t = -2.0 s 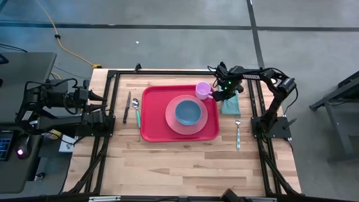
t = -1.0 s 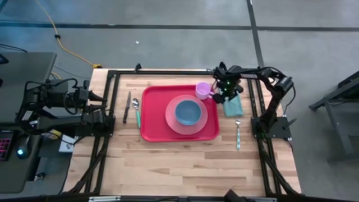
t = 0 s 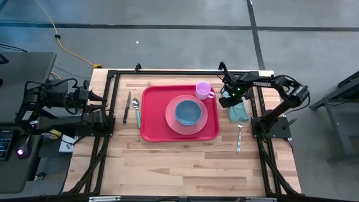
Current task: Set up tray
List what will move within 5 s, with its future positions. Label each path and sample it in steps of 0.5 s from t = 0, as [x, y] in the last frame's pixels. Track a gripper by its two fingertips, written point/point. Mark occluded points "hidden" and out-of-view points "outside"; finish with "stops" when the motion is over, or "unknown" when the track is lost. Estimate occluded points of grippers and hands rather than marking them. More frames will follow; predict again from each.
teal cloth napkin: [235, 107] [235, 106] [234, 105] [232, 99] [226, 85] [212, 80] [188, 83] [176, 84] [171, 85] [167, 81] [163, 77]
robot's left gripper: [107, 101]/[107, 107] [107, 101]/[107, 107] [107, 101]/[107, 107] [107, 101]/[107, 107] [107, 101]/[107, 107] [107, 100]/[107, 106] [109, 94]/[109, 100] [122, 94]/[121, 101] [140, 96]/[139, 102] [141, 93]/[140, 100] [141, 84]/[141, 90]
robot's right gripper: [226, 108]/[230, 107] [227, 108]/[229, 107] [224, 107]/[224, 107] [232, 101]/[232, 101] [230, 80]/[230, 80] [216, 75]/[216, 75] [191, 78]/[191, 78] [177, 82]/[177, 82] [174, 83]/[174, 83] [162, 87]/[162, 87] [167, 71]/[167, 71]

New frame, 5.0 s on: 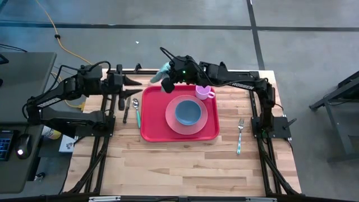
teal cloth napkin: [163, 77] [162, 77] [162, 77] [162, 77] [161, 78] [161, 79] [160, 80] [159, 80] [154, 79] [149, 78] [149, 85]
robot's left gripper: [141, 84]/[141, 90] [153, 83]/[153, 90] [151, 76]/[151, 83] [155, 74]/[155, 83] [153, 66]/[156, 81] [155, 65]/[158, 78] [157, 66]/[160, 77] [158, 71]/[158, 72] [154, 72]/[154, 72] [146, 71]/[146, 71] [145, 73]/[145, 73]
robot's right gripper: [167, 71]/[167, 71] [163, 71]/[163, 71] [162, 74]/[162, 74] [162, 75]/[162, 75] [162, 75]/[162, 75] [161, 76]/[161, 76] [161, 77]/[161, 77] [160, 79]/[160, 79] [159, 81]/[159, 81] [159, 81]/[159, 81] [160, 84]/[161, 79]

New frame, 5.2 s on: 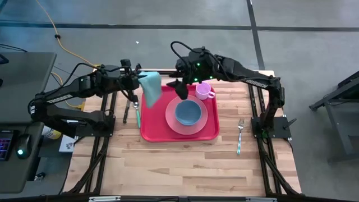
teal cloth napkin: [150, 88] [144, 96] [141, 109] [145, 114] [150, 118] [156, 117] [158, 116] [159, 119] [158, 116] [158, 114] [157, 110]
robot's left gripper: [146, 77]/[146, 77] [139, 85]/[139, 85] [137, 97]/[137, 97] [145, 107]/[145, 107] [151, 110]/[151, 110] [155, 105]/[155, 105] [158, 103]/[158, 104] [160, 118]/[159, 118] [157, 105]/[157, 105] [157, 103]/[156, 105] [158, 92]/[157, 99]
robot's right gripper: [166, 85]/[169, 77] [192, 93]/[193, 86] [220, 82]/[221, 76] [215, 100]/[215, 95] stops

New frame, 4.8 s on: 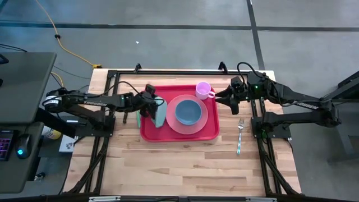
robot's left gripper: [158, 95]/[157, 100] [153, 91]/[153, 99] [145, 106]/[147, 111] [145, 115]/[148, 119] [147, 115]/[152, 119] [153, 122]/[158, 125] [151, 120]/[156, 124] [147, 120]/[153, 124] [151, 121]/[156, 126] [156, 123]/[158, 125] [161, 123]/[161, 123]

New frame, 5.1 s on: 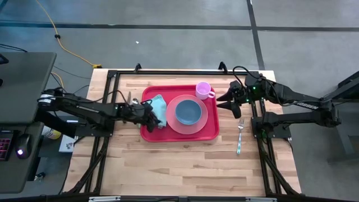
robot's left gripper: [160, 121]/[160, 121] [145, 120]/[145, 120] [144, 120]/[144, 120] [143, 119]/[143, 119] [159, 114]/[159, 114] [143, 124]/[143, 124] [146, 125]/[147, 127] [151, 118]/[153, 121] [147, 106]/[148, 114] [148, 100]/[148, 100] [152, 104]/[152, 105]

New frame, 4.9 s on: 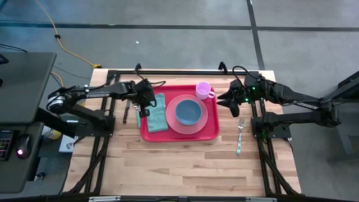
robot's left gripper: [150, 104]/[150, 104] [156, 104]/[156, 104] [156, 95]/[156, 95] [155, 98]/[155, 98] [156, 99]/[156, 99] [159, 99]/[159, 99] [161, 101]/[161, 101] [164, 102]/[164, 102] [160, 100]/[160, 100] [147, 88]/[147, 88] [119, 85]/[119, 85]

